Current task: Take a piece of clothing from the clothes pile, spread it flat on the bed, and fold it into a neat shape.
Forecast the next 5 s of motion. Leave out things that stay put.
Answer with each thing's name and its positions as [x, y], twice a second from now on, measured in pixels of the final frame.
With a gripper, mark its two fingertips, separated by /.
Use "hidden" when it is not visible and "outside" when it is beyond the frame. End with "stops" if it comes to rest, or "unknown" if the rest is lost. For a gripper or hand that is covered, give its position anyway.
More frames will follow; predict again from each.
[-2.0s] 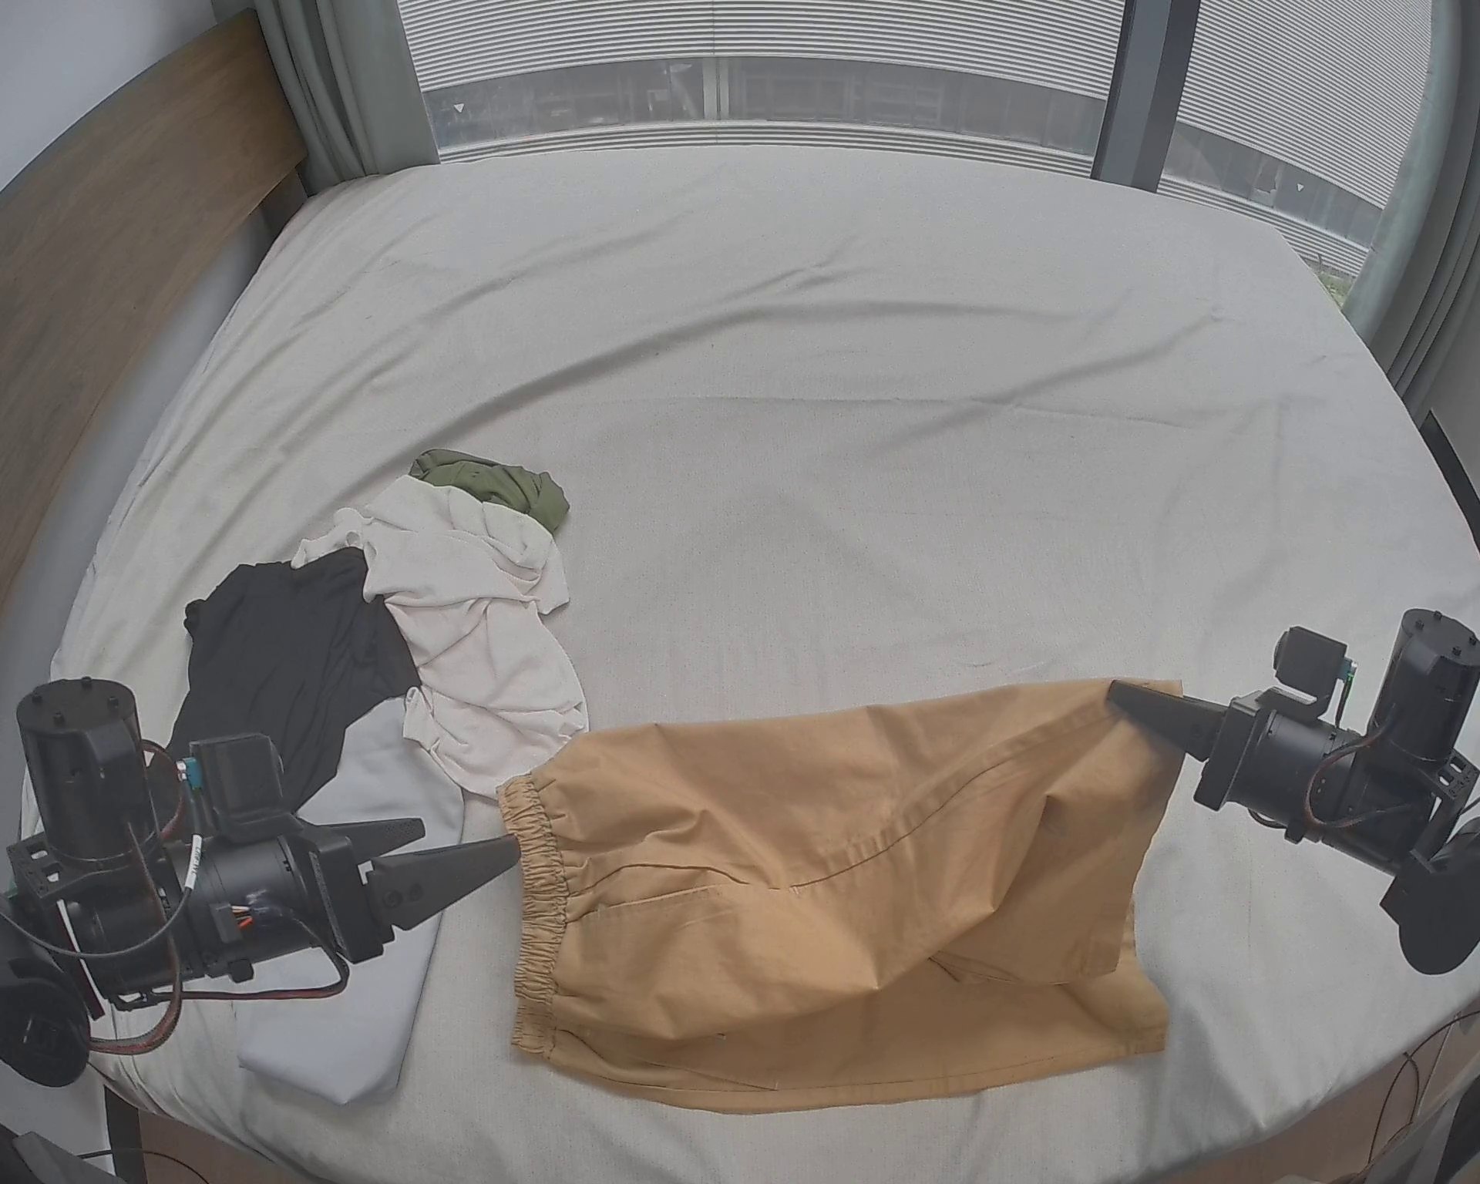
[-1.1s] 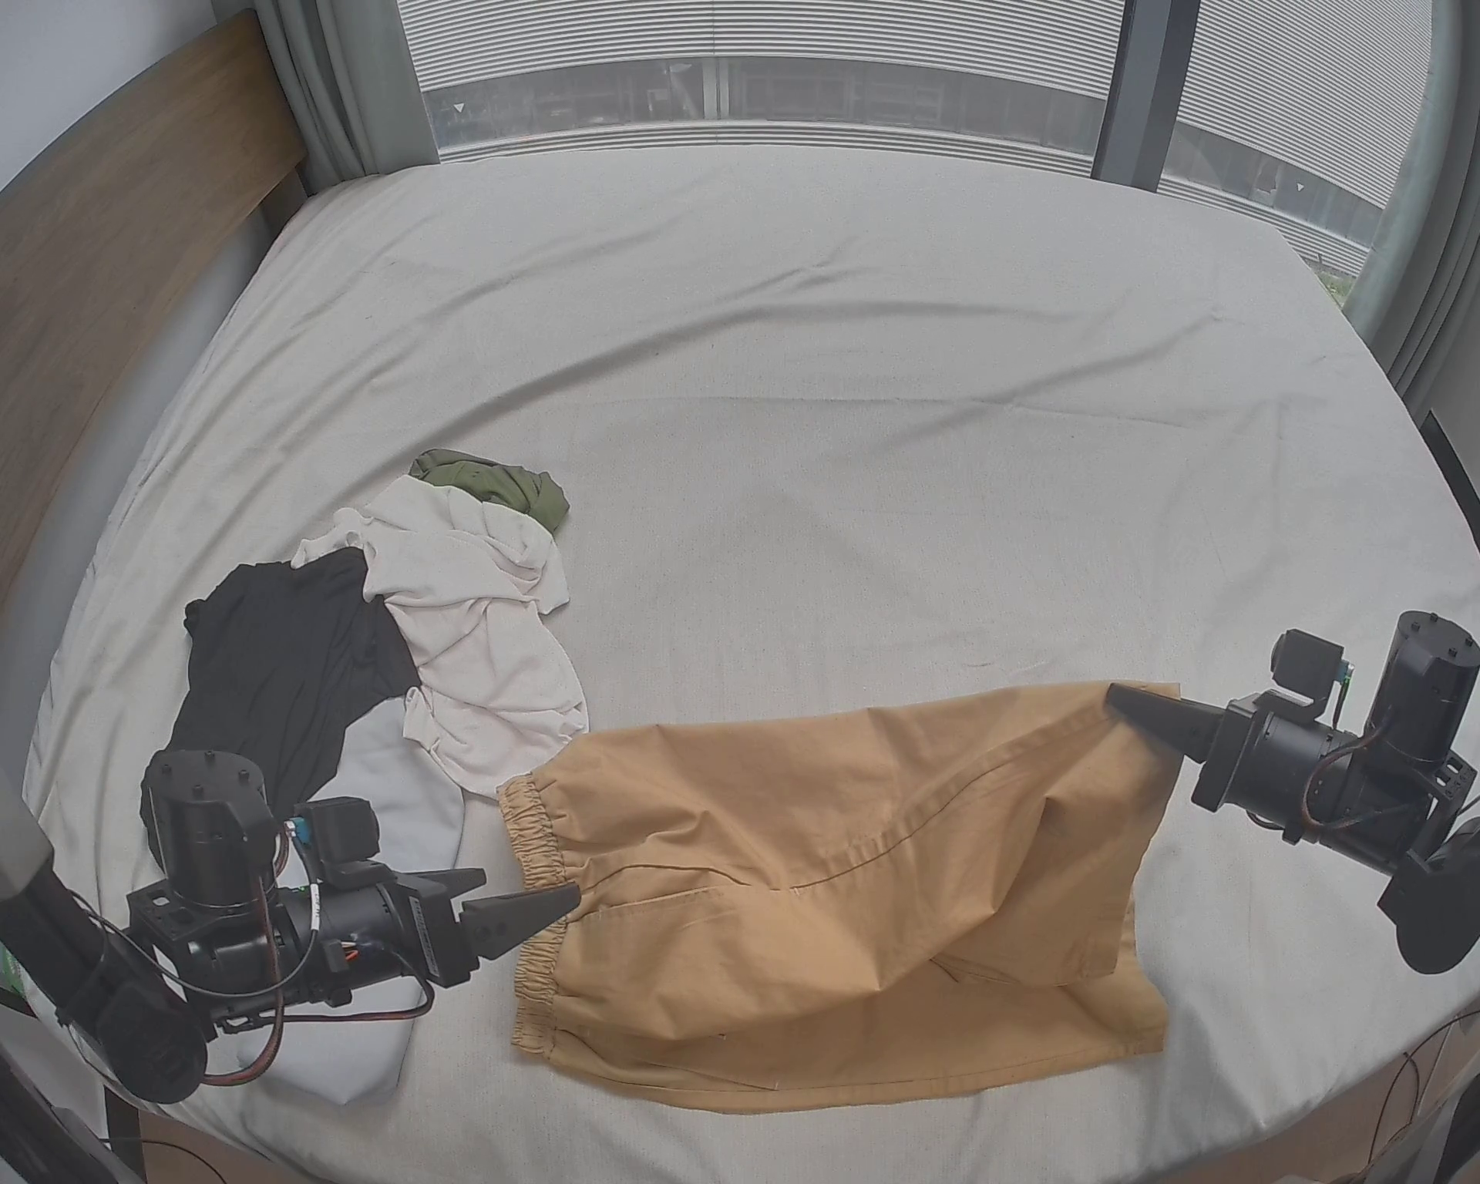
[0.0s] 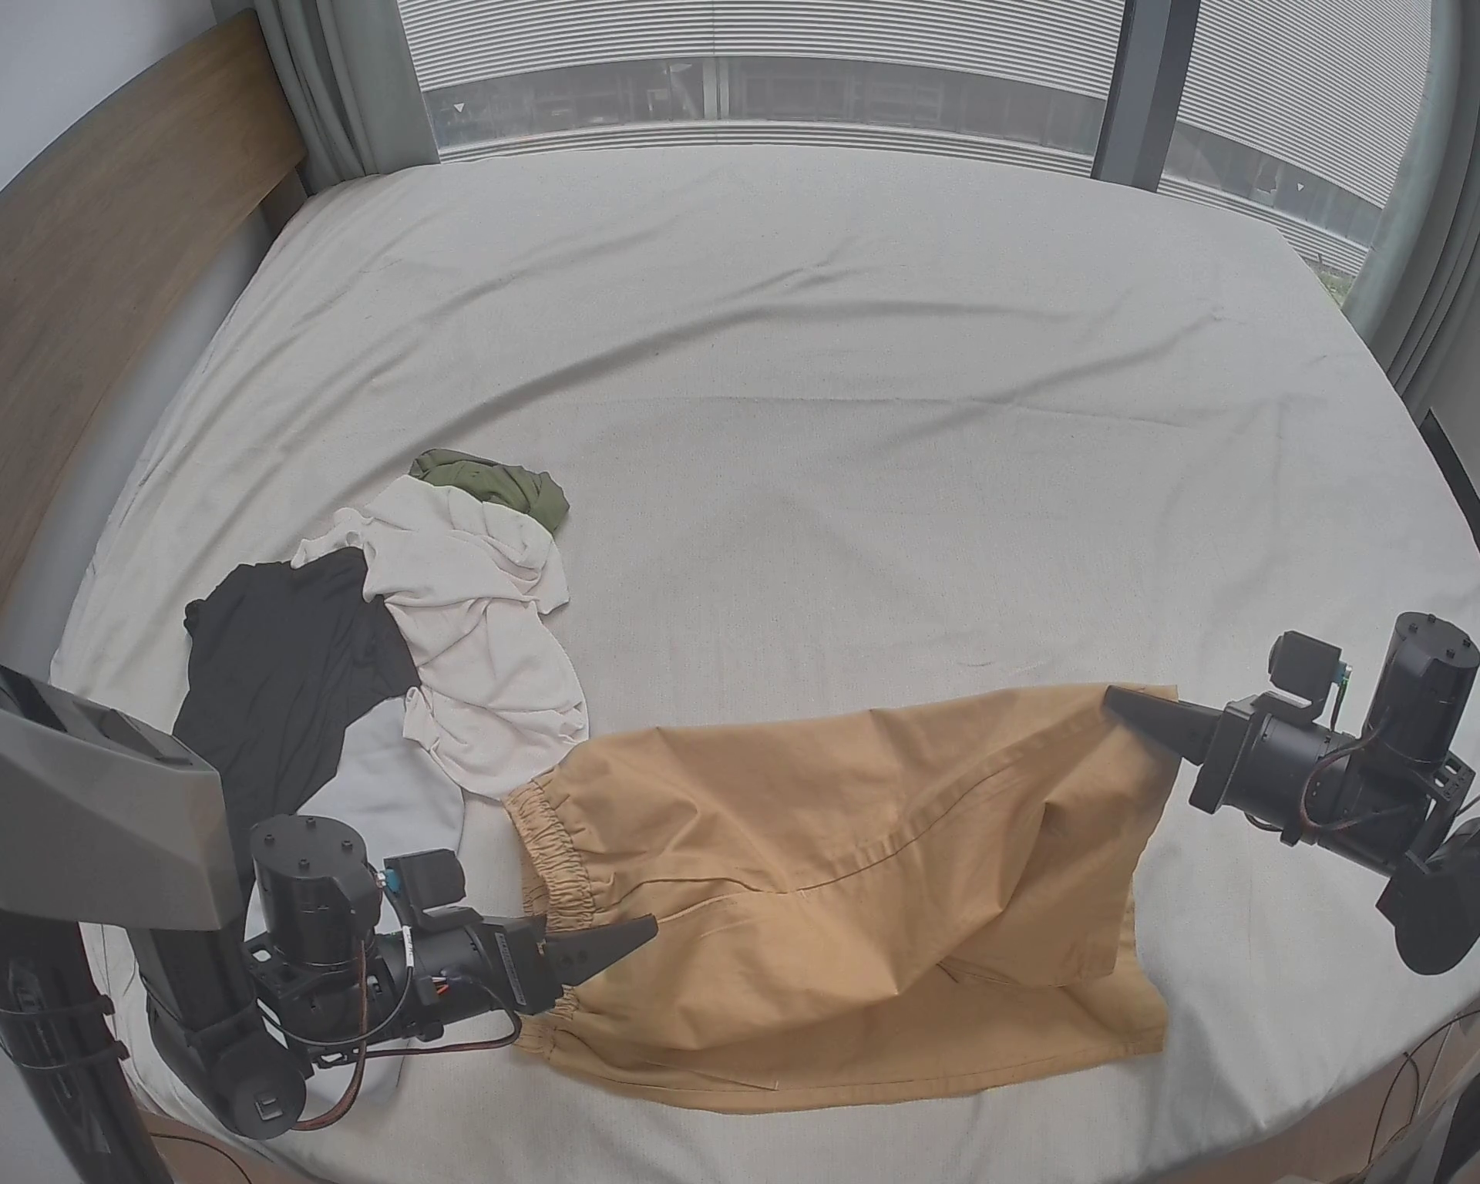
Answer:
tan shorts: [846, 900] [846, 900] [847, 900] [849, 900] [849, 900] [849, 897] [849, 896] [849, 897] [849, 895] [851, 886] [856, 870]
robot's left gripper: [569, 918]/[653, 923] [579, 921]/[663, 924] [612, 916]/[691, 905] [637, 914]/[716, 901] [667, 922]/[694, 919] [676, 903]/[681, 903] [646, 915]/[707, 915] [637, 936]/[724, 938] [674, 921]/[680, 921] [674, 853]/[679, 853] [654, 784]/[660, 784]
robot's right gripper: [1113, 687]/[1115, 687] [1111, 688]/[1114, 688] [1111, 688]/[1114, 688] [1111, 688]/[1114, 688] [1110, 688]/[1112, 687] [1111, 676]/[1114, 675] [1112, 673]/[1114, 672] [1110, 675]/[1112, 675] [1110, 676]/[1112, 675] [1122, 651]/[1124, 651] [1149, 616]/[1151, 616]

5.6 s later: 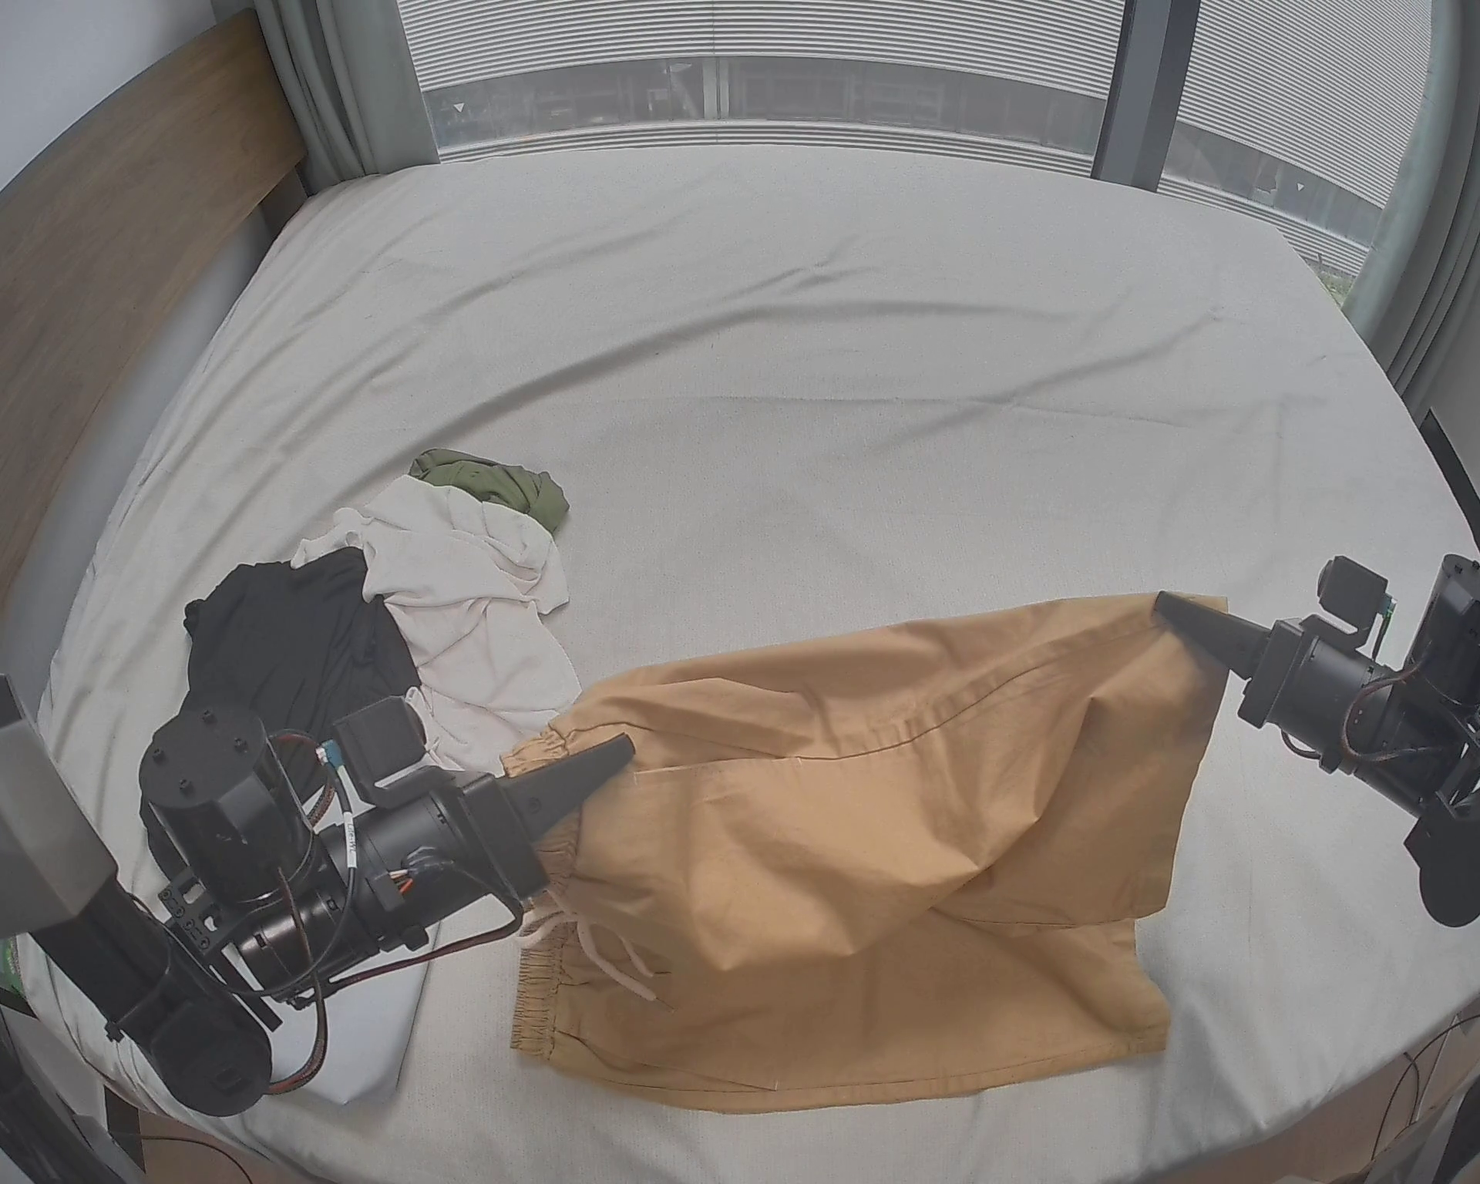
tan shorts: [863, 853] [863, 838] [861, 827] [859, 818] [856, 808] [853, 797] [849, 786] [847, 784] [845, 783] [840, 780] [833, 783]
robot's left gripper: [620, 741]/[625, 741] [593, 702]/[599, 702] [570, 671]/[575, 671] [548, 662]/[553, 662] [529, 643]/[534, 643] [516, 634]/[521, 633] [503, 625]/[508, 624] [495, 627]/[500, 626] [497, 625]/[501, 624] [510, 601]/[515, 600] [527, 585]/[532, 583]
robot's right gripper: [1165, 591]/[1167, 591] [1175, 567]/[1177, 567] [1177, 547]/[1179, 548] [1184, 528]/[1186, 528] [1201, 509]/[1203, 510] [1216, 479]/[1218, 480] [1224, 476]/[1225, 478] [1219, 482]/[1221, 484] [1213, 486]/[1215, 488] [1187, 471]/[1188, 472] [1154, 468]/[1156, 469]

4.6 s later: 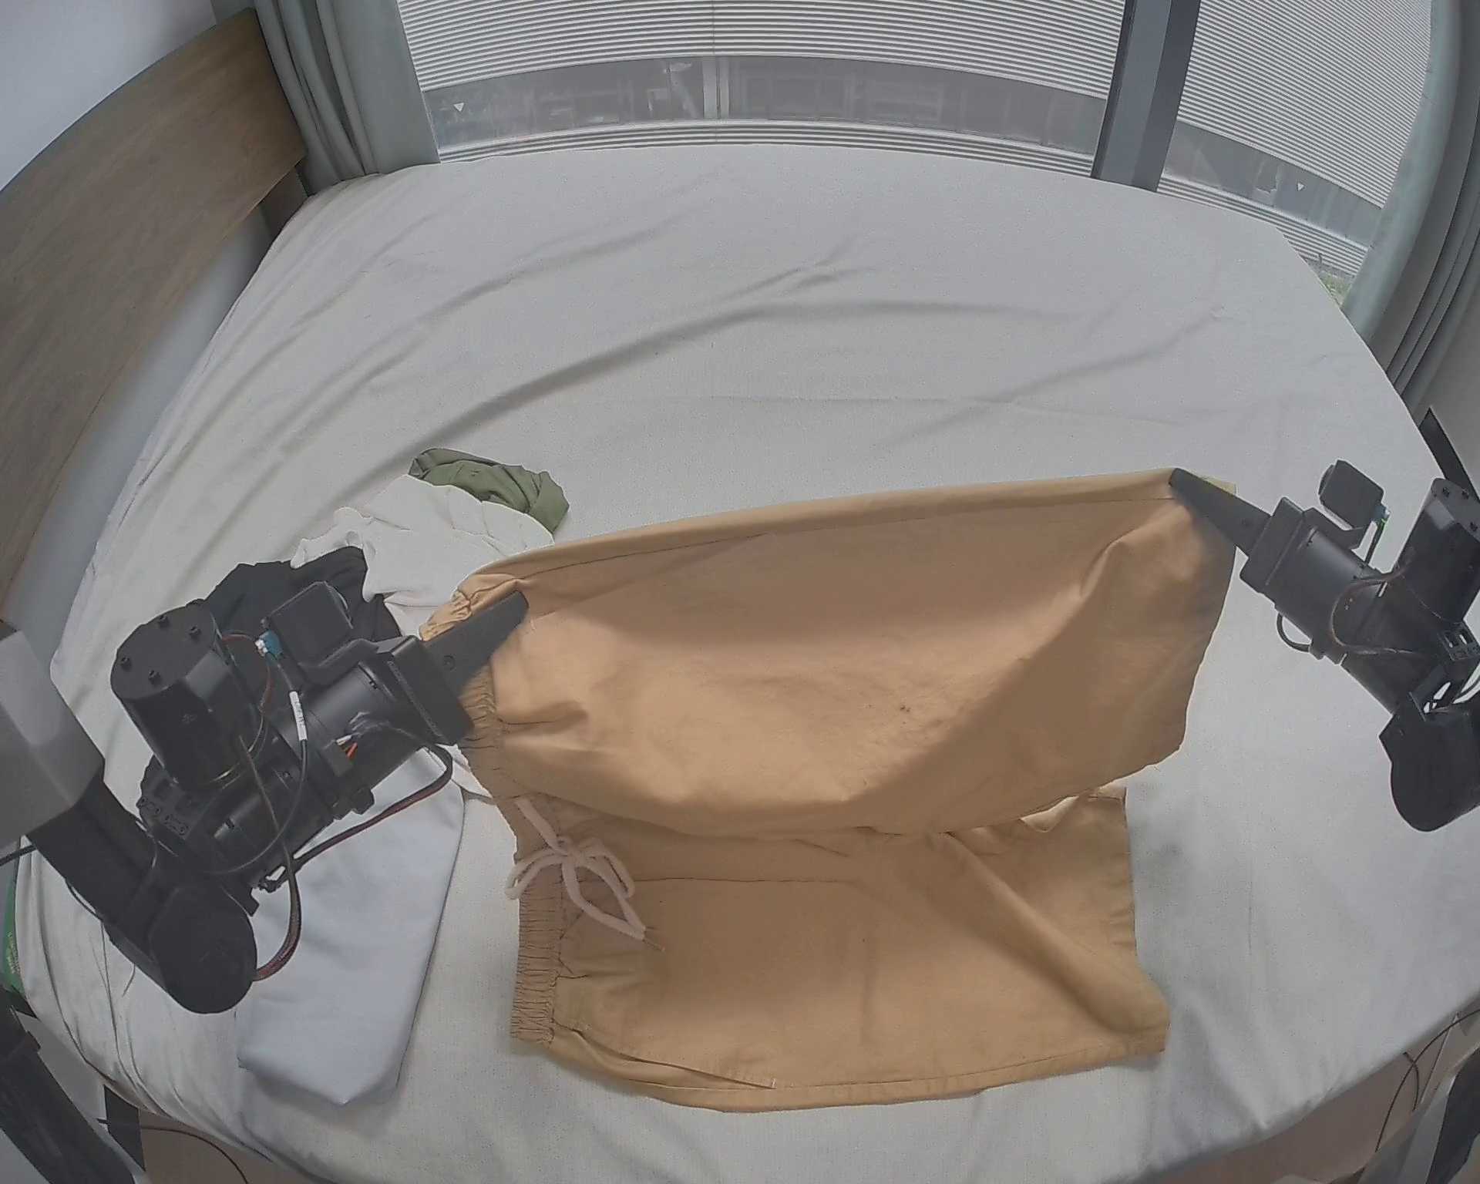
tan shorts: [839, 779] [831, 784] [825, 789] [823, 794] [823, 797] [823, 800] [823, 802] [818, 817] stops
robot's left gripper: [515, 599]/[520, 598] [529, 591]/[534, 590] [527, 595]/[532, 593] [534, 590]/[539, 588] [538, 591]/[543, 590] [542, 594]/[547, 592] [527, 596]/[571, 580] [494, 596]/[569, 565] [471, 689]/[545, 663] [445, 742]/[520, 735] [453, 786]/[531, 796]
robot's right gripper: [1179, 468]/[1181, 470] [1146, 468]/[1149, 469] [1115, 479]/[1117, 481] [1105, 482]/[1108, 484] [1099, 488]/[1102, 489] [1095, 492]/[1097, 493] [1088, 497]/[1097, 501] [1098, 520]/[1143, 541] [1131, 564]/[1177, 578] [1141, 643]/[1193, 645] [1111, 757]/[1172, 735]

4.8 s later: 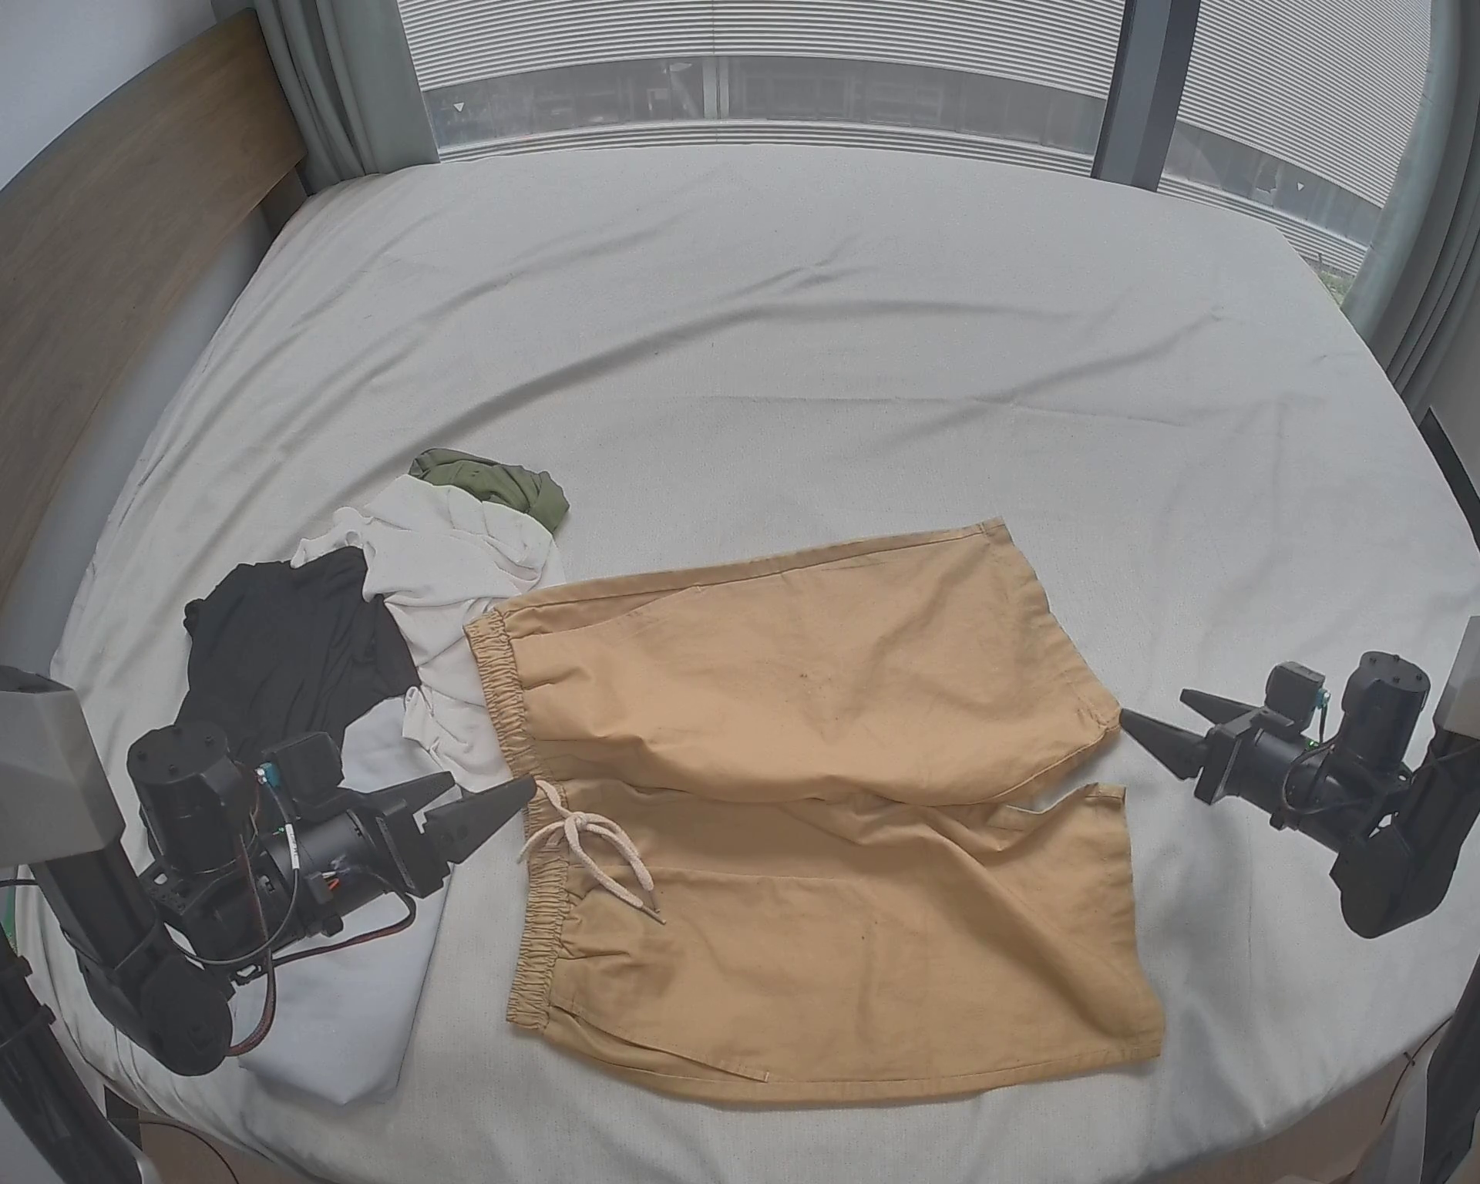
robot's left gripper: [451, 778]/[529, 786] [455, 789]/[534, 798] [457, 789]/[535, 798] [458, 791]/[536, 800] [461, 805]/[539, 814] [477, 888]/[557, 917] [480, 931]/[559, 968] [492, 976]/[569, 1003] [508, 1014]/[584, 1040] [543, 1016]/[549, 1018] [544, 1016]/[550, 1018]
robot's right gripper: [1124, 719]/[1184, 698] [1102, 784]/[1164, 759] [1087, 803]/[1141, 779] [1110, 791]/[1114, 790] [1146, 758]/[1149, 757] [1130, 759]/[1160, 747] [1121, 740]/[1183, 715] [1121, 736]/[1183, 712] [1119, 738]/[1181, 714] [1117, 755]/[1179, 731] [1112, 834]/[1175, 806]

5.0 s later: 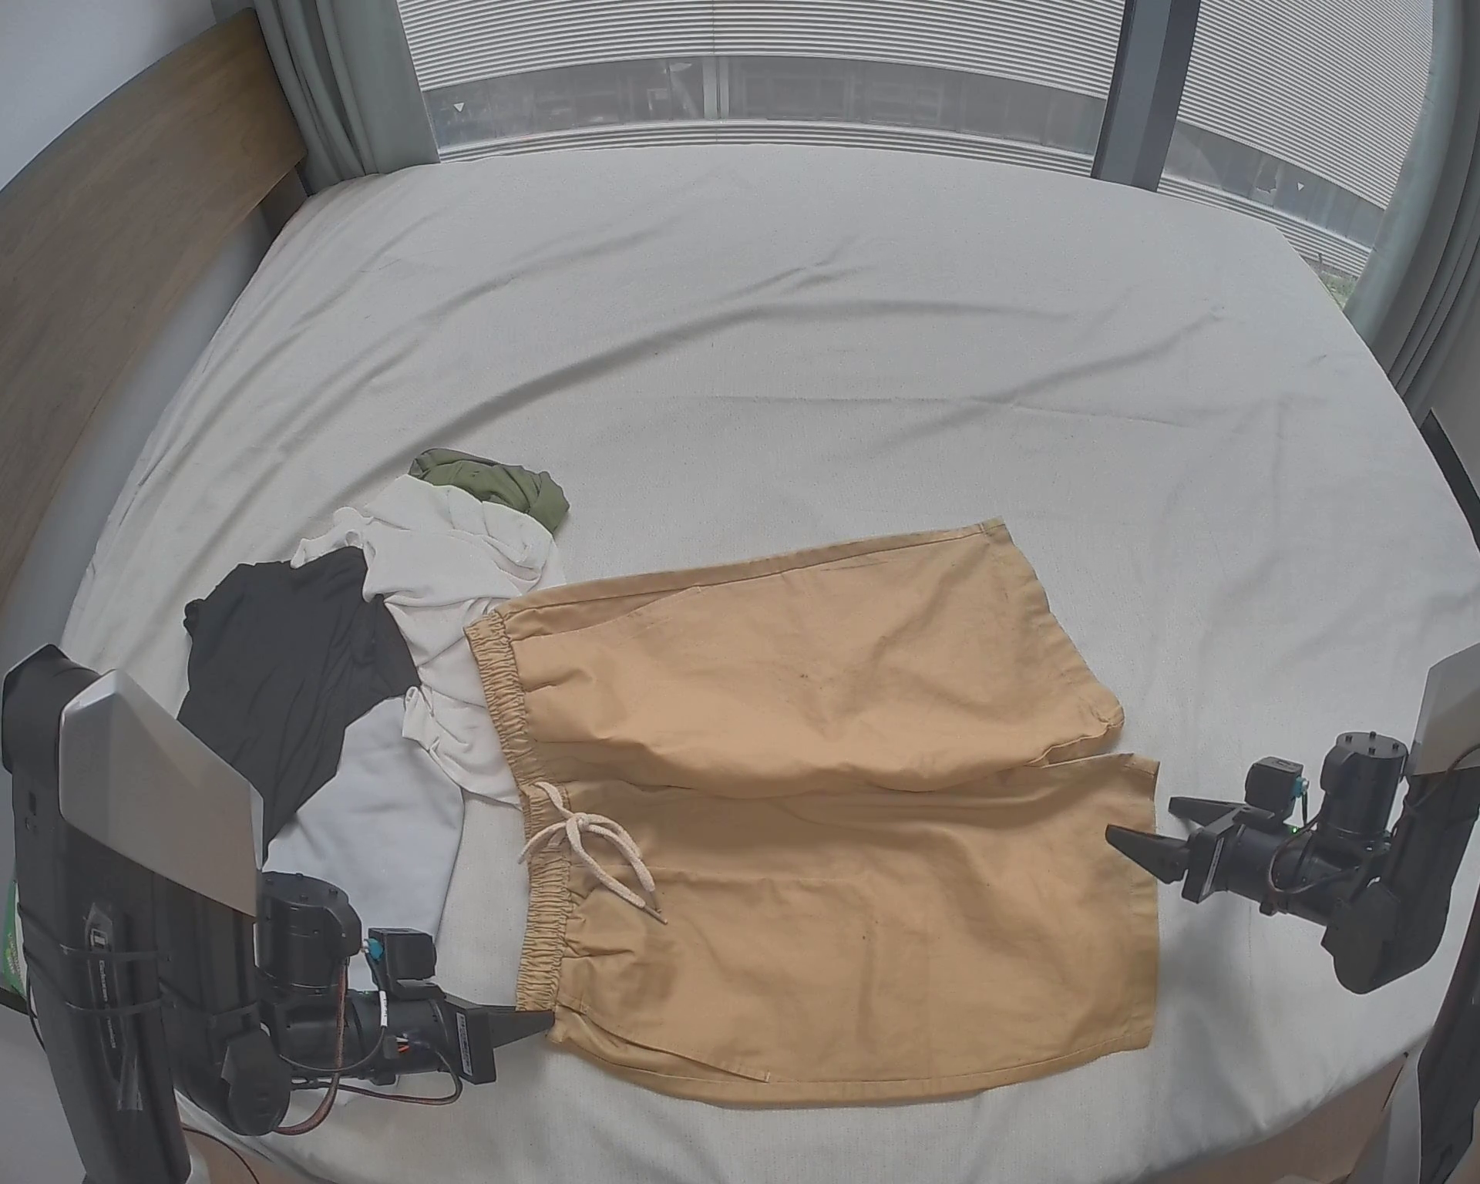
tan shorts: [821, 816] [821, 816] [821, 816] [821, 816] [821, 816] [821, 819] [819, 826] [819, 834] [821, 813] [821, 764] [827, 733]
robot's left gripper: [544, 1016]/[550, 1018] [545, 1017]/[551, 1020] [545, 1018]/[551, 1020] [546, 1018]/[552, 1020] [545, 1018]/[551, 1020] [545, 1028]/[550, 1030] [525, 1050]/[531, 1052] [517, 1060]/[523, 1062] [523, 976]/[528, 978] [520, 900]/[526, 901] [526, 838]/[530, 837]
robot's right gripper: [1112, 834]/[1175, 806] [1107, 952]/[1172, 911] [1098, 1046]/[1160, 998] [1085, 1059]/[1146, 1008] [1107, 1044]/[1110, 1042] [1118, 1042]/[1121, 1039] [1122, 1052]/[1126, 1049] [1126, 1067]/[1130, 1063] [1124, 997]/[1127, 993] [1141, 833]/[1144, 831] [1154, 745]/[1156, 744]

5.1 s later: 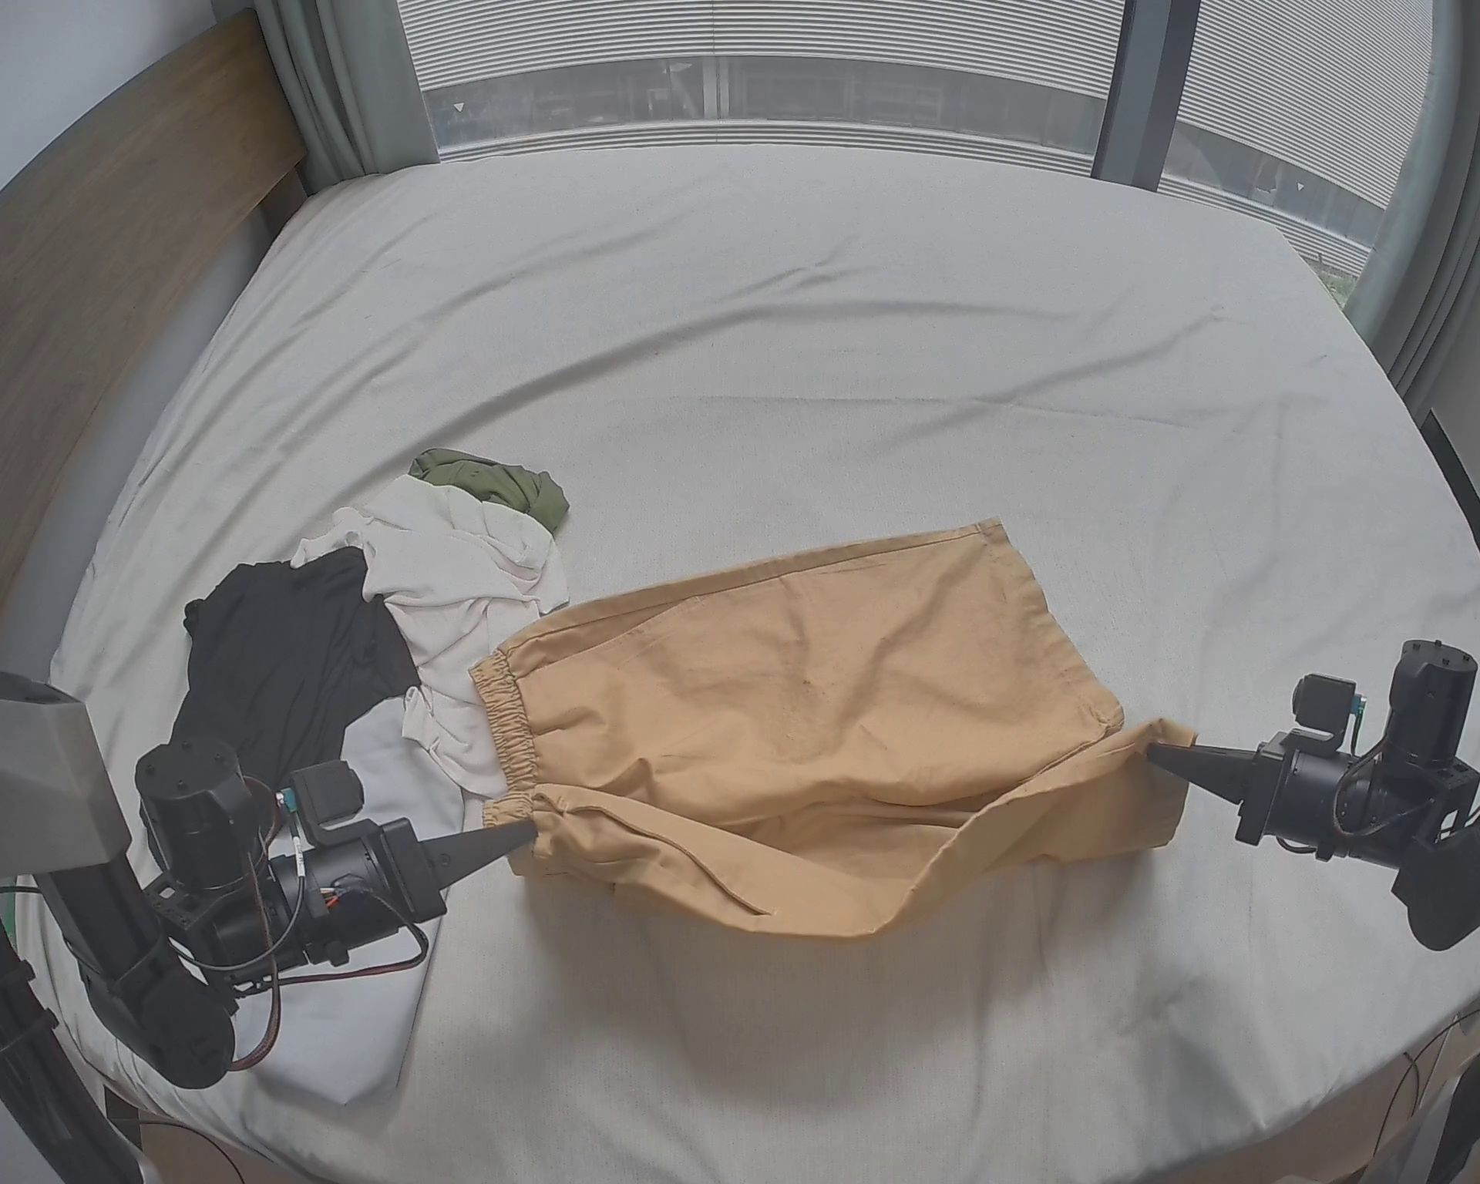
tan shorts: [828, 728] [829, 721] [830, 714] [830, 708] [830, 704] [830, 698] [830, 687] [827, 674] [822, 667] stops
robot's left gripper: [526, 825]/[530, 823] [525, 782]/[528, 779] [521, 766]/[524, 762] [511, 747]/[514, 743] [507, 749]/[509, 744] [497, 730]/[500, 725] [498, 726]/[501, 721] [485, 702]/[488, 698] [474, 683]/[477, 678] [484, 691]/[487, 686] [475, 703]/[500, 666]
robot's right gripper: [1154, 743]/[1156, 742] [1161, 678]/[1163, 677] [1143, 628]/[1145, 627] [1131, 617]/[1133, 617] [1114, 575]/[1117, 575] [1088, 534]/[1091, 535] [1064, 496]/[1067, 497] [1050, 479]/[1053, 480] [1027, 472]/[1030, 472] stops

